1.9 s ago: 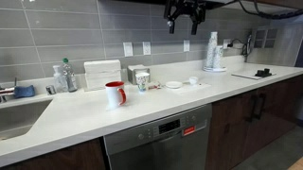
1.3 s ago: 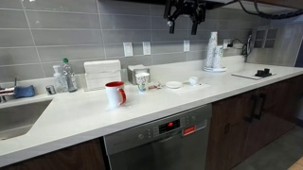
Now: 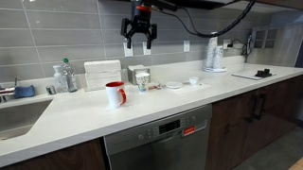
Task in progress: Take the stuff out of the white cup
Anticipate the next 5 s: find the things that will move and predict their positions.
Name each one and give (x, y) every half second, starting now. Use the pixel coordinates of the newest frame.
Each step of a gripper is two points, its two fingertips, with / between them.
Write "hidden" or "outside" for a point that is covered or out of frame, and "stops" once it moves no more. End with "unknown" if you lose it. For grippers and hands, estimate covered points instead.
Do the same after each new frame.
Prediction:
white mug with red handle: (116, 94) (116, 94) (116, 94) (116, 94) (116, 94) (116, 94) (116, 94) (116, 94) (118, 94) (120, 92) (120, 82)
gripper: (148, 49)/(130, 49) (136, 51)/(118, 50) (136, 50)/(117, 50) (133, 51)/(114, 51) (116, 65)/(95, 67) (114, 79)/(94, 82) (114, 81)/(95, 87) (113, 87)/(99, 92) (111, 90)/(107, 91) (113, 89)/(111, 90) (116, 75)/(114, 75)

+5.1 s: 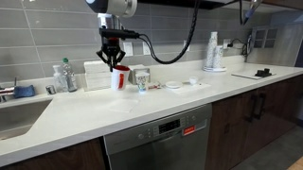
white mug with red handle: (120, 77) (116, 76) (103, 74) (101, 70) (100, 67) (99, 64) (94, 63) (91, 66) (92, 73) (102, 85) (121, 89)
crumpled white paper: hidden hidden hidden hidden hidden hidden (151, 96) (158, 95) (168, 95) (171, 97) (170, 96)
small tan packet: hidden hidden hidden hidden hidden hidden (129, 99) (131, 99) (135, 100) stops
flat white napkin: (124, 106) (124, 106) (124, 106) (124, 106) (124, 106) (123, 106) (120, 107) (118, 108) stops
gripper: (114, 71)/(113, 71) (114, 68)/(112, 68) (105, 65)/(103, 64) (104, 60)/(103, 59) (111, 61)/(111, 60) (109, 60)/(109, 58) (104, 56)/(104, 54) (102, 66)/(101, 65) (95, 64)/(93, 63) (101, 75)/(99, 74) (119, 81)/(117, 81)

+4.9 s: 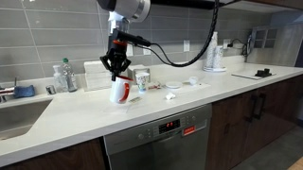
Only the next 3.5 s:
white mug with red handle: (121, 90) (122, 88) (123, 86) (121, 87) (115, 93) (113, 96) stops
gripper: (117, 81)/(115, 81) (129, 81)/(128, 82) (121, 79)/(120, 80) (115, 81)/(113, 82) (109, 87)/(107, 88) (108, 88)/(102, 91) (111, 68)/(93, 70) (128, 65)/(111, 67)

